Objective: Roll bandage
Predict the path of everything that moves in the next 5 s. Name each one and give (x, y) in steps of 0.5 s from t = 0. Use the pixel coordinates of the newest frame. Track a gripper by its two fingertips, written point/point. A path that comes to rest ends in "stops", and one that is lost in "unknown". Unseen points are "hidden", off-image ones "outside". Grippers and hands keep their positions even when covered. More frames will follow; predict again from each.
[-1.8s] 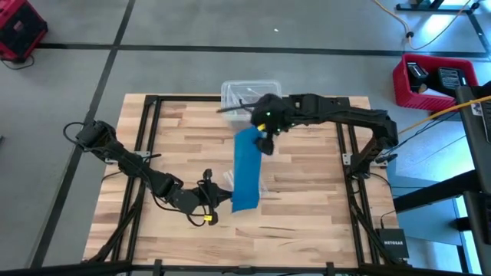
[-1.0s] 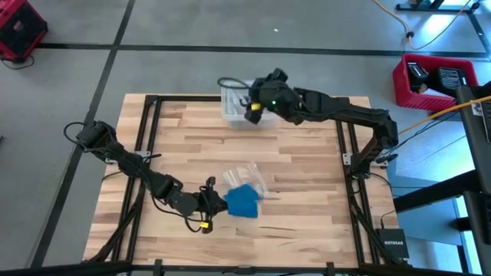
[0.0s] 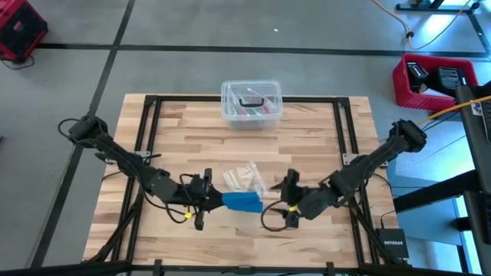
blue elastic bandage: (242, 202) (243, 200) (246, 195) (249, 203) (244, 199) (249, 184) (241, 186) (242, 185) (243, 185) (244, 185) (234, 181)
robot's left gripper: (233, 200)/(233, 201) (234, 197)/(234, 198) (229, 214)/(229, 215) (214, 239)/(214, 239) (218, 213)/(218, 213) (214, 175)/(214, 176) (215, 174)/(215, 175) (218, 173)/(218, 174) (219, 174)/(219, 174) (217, 177)/(217, 177) (210, 167)/(210, 167)
robot's right gripper: (269, 208)/(271, 188) (252, 206)/(253, 187) (262, 164)/(263, 163) (281, 145)/(281, 145) (268, 174)/(270, 165) (267, 179)/(269, 162) (267, 177)/(269, 161) (249, 177)/(252, 160) (245, 164)/(245, 163) (251, 169)/(252, 161) (254, 187)/(254, 172)

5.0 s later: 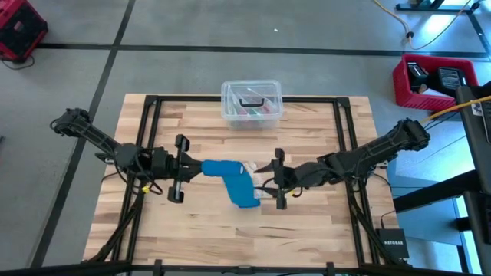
blue elastic bandage: (234, 181) (233, 179) (233, 175) (233, 171) (232, 166) (229, 157) (232, 158) (235, 159) (244, 181) (234, 172) (233, 184)
robot's left gripper: (210, 167)/(210, 167) (208, 167)/(208, 167) (207, 166)/(207, 166) (210, 159)/(210, 159) (211, 159)/(211, 159) (198, 133)/(198, 134) (200, 106)/(200, 106) (207, 118)/(207, 118) (219, 152)/(219, 152) (218, 200)/(218, 200) (211, 223)/(211, 223)
robot's right gripper: (254, 187)/(254, 172) (248, 186)/(249, 174) (243, 181)/(244, 174) (238, 191)/(237, 178) (234, 186)/(234, 182) (240, 195)/(240, 195) (242, 213)/(242, 213) (244, 216)/(244, 216) (236, 195)/(236, 195) (226, 127)/(226, 126) (230, 144)/(233, 137)

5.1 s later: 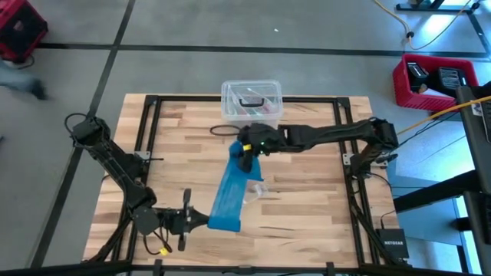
blue elastic bandage: (233, 187) (229, 187) (230, 193) (232, 195) (233, 190) (236, 184) (237, 183) (238, 181) (236, 172) (234, 163) (234, 161)
robot's left gripper: (212, 222)/(212, 222) (214, 210)/(214, 210) (215, 209)/(215, 209) (218, 208)/(218, 208) (222, 192)/(222, 192) (225, 176)/(225, 176) (226, 175)/(226, 175) (229, 174)/(229, 174) (229, 171)/(229, 171) (209, 154)/(209, 154) (212, 151)/(212, 151)
robot's right gripper: (230, 153)/(234, 144) (239, 173)/(245, 160) (275, 174)/(280, 161) (293, 159)/(298, 140) (270, 187)/(269, 169) (251, 189)/(250, 171) (249, 180)/(249, 173) (250, 185)/(249, 177) (250, 183)/(249, 173) (250, 177)/(250, 177) (245, 176)/(245, 168)

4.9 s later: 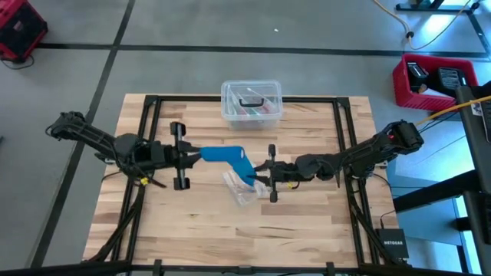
blue elastic bandage: (233, 161) (236, 159) (230, 152) (232, 154) (233, 158) (234, 166) (233, 165) (232, 162) (233, 163) (235, 164) (237, 165)
robot's left gripper: (211, 150)/(211, 150) (213, 151)/(213, 151) (213, 151)/(213, 151) (214, 153)/(214, 153) (215, 155)/(215, 155) (214, 153)/(214, 154) (214, 153)/(214, 154) (214, 153)/(214, 153) (213, 152)/(213, 152) (201, 126)/(201, 127) (207, 122)/(207, 122)
robot's right gripper: (245, 176)/(245, 172) (253, 170)/(255, 155) (246, 159)/(250, 142) (252, 162)/(253, 145) (261, 156)/(263, 140) (250, 179)/(251, 164) (254, 183)/(255, 169) (242, 182)/(244, 168) (237, 179)/(237, 174) (243, 194)/(243, 194) (252, 217)/(252, 217)

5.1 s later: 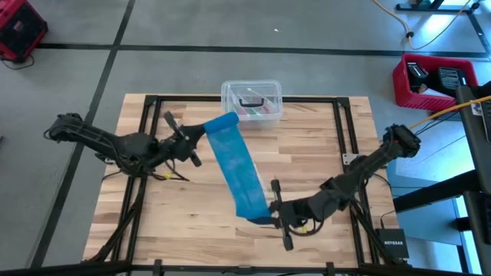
blue elastic bandage: (237, 166) (238, 169) (239, 173) (238, 175) (237, 168) (236, 162) (235, 160) (231, 161) (232, 167) (226, 189) (230, 189)
robot's left gripper: (209, 124)/(209, 124) (225, 172)/(225, 172) (219, 212)/(219, 212) (212, 229)/(212, 229) (223, 201)/(223, 201) (219, 163)/(219, 164) (220, 180)/(220, 180) (217, 187)/(217, 187) (214, 183)/(214, 183) (216, 189)/(216, 189) (215, 183)/(215, 183)
robot's right gripper: (251, 221)/(251, 221) (250, 193)/(250, 193) (252, 123)/(252, 123) (241, 128)/(241, 128) (241, 152)/(241, 151) (239, 168)/(239, 158) (232, 140)/(235, 134) (233, 133)/(232, 131) (239, 152)/(245, 149) (252, 153)/(260, 148) (258, 154)/(263, 142)

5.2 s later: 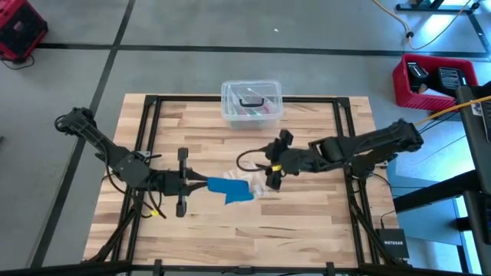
blue elastic bandage: (232, 189) (234, 174) (236, 175) (237, 173) (235, 167) (232, 168) (236, 176) (235, 172) stops
robot's left gripper: (215, 181)/(215, 181) (216, 169)/(216, 169) (216, 169)/(216, 170) (218, 166)/(218, 167) (215, 164)/(215, 164) (210, 163)/(210, 163) (214, 166)/(214, 166) stops
robot's right gripper: (256, 163)/(261, 149) (268, 183)/(270, 168) (254, 184)/(255, 169) (242, 190)/(241, 174) (238, 182)/(238, 181) (239, 180)/(239, 180) (240, 188)/(241, 173) (249, 198)/(248, 184) (246, 188)/(247, 179) (247, 189)/(248, 181) (248, 195)/(248, 183)

